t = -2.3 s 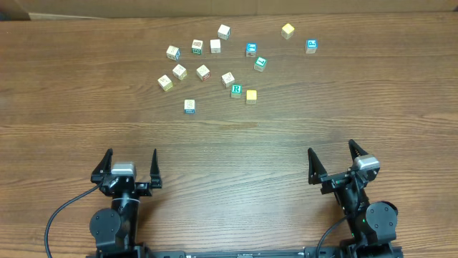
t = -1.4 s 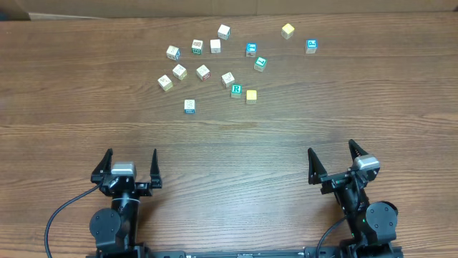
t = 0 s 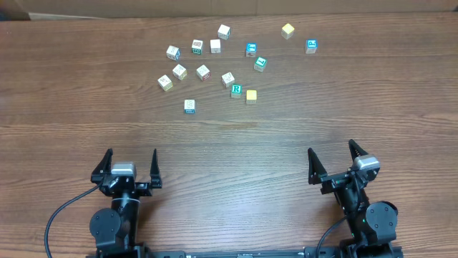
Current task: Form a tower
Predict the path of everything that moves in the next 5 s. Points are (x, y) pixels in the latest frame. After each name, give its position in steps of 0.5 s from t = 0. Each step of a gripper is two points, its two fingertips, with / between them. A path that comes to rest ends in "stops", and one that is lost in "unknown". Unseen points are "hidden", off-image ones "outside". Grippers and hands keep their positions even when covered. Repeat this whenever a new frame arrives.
robot's right gripper: (311, 149)/(347, 141) (311, 149)/(347, 141) (311, 149)/(347, 141) (312, 149)/(347, 141) (311, 149)/(347, 141) (311, 149)/(347, 141) (314, 147)/(348, 140) (323, 141)/(359, 135) (320, 63)/(364, 62) (280, 32)/(304, 32) (261, 45)/(292, 42)

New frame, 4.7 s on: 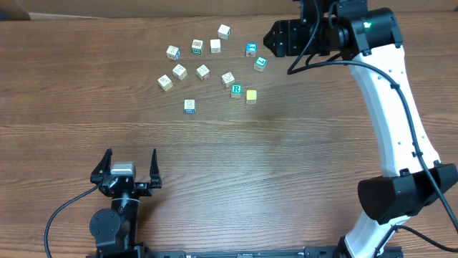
robot's right gripper: (266, 42)/(291, 40) (260, 47)/(294, 44) (260, 48)/(294, 45) (260, 48)/(294, 46) (260, 48)/(295, 46) (260, 48)/(295, 46) (265, 25)/(286, 24) (244, 31)/(248, 31) (216, 74)/(237, 70) (216, 79)/(234, 73) (228, 75)/(234, 73)

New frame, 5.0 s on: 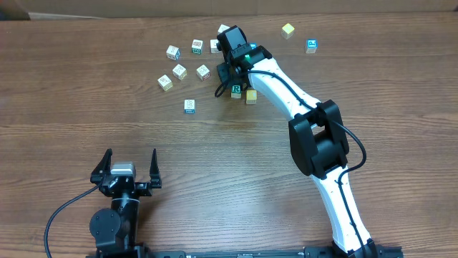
white block with red side: hidden hidden (247, 87) (249, 114) (278, 109) (289, 111) stops
robot's right gripper: (228, 75)/(234, 73) (227, 67)/(233, 65) (243, 81)/(250, 81) (233, 120)/(240, 120) (273, 104)/(280, 104) (284, 107)/(299, 108) (284, 107)/(303, 109) (287, 105)/(300, 111) (289, 108)/(300, 113) (291, 115)/(300, 118) (290, 112)/(298, 114)

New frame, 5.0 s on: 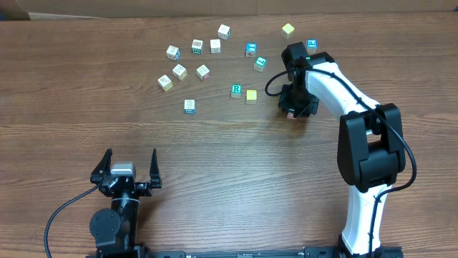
white block with red side: (292, 113) (294, 115) (294, 115) (294, 115) (294, 115) (294, 115) (294, 115) (295, 116) (280, 121) (249, 132) (236, 136)
robot's right gripper: (290, 112)/(298, 114) (291, 115)/(299, 115) (283, 111)/(304, 111) (267, 80)/(291, 82) (259, 84)/(282, 85) (243, 93)/(265, 93) (286, 103)/(312, 108) (289, 114)/(307, 117) (284, 119)/(293, 121) (239, 137)/(247, 136) (234, 139)/(243, 139)

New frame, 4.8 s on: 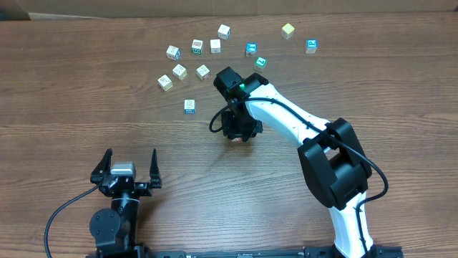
yellow-topped block: hidden hidden hidden (251, 97) (251, 97) hidden hidden hidden (250, 113) hidden hidden
robot's right gripper: (233, 137)/(242, 137) (232, 139)/(241, 139) (224, 137)/(248, 136) (238, 82)/(263, 84) (245, 86)/(261, 86) (247, 93)/(266, 93) (251, 96)/(264, 95) (255, 95)/(261, 95) (257, 96)/(264, 96) (230, 127)/(236, 126) (234, 132)/(240, 132)

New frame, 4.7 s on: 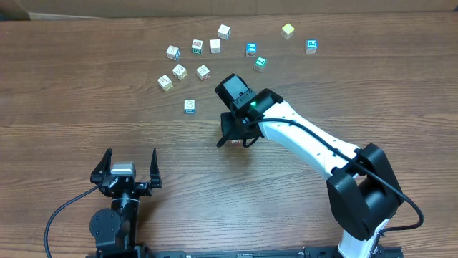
robot's left gripper: (112, 151)/(152, 151) (112, 151)/(152, 151) (112, 151)/(152, 151) (112, 151)/(152, 151) (112, 151)/(152, 151) (112, 151)/(152, 151) (125, 146)/(163, 151) (139, 95)/(178, 95) (237, 80)/(267, 88) (227, 109)/(249, 108) (227, 133)/(251, 133)
robot's right gripper: (232, 132)/(238, 132) (235, 132)/(241, 131) (235, 132)/(241, 131) (228, 133)/(246, 132) (228, 91)/(261, 92) (329, 64)/(363, 79) (366, 61)/(398, 81) stops

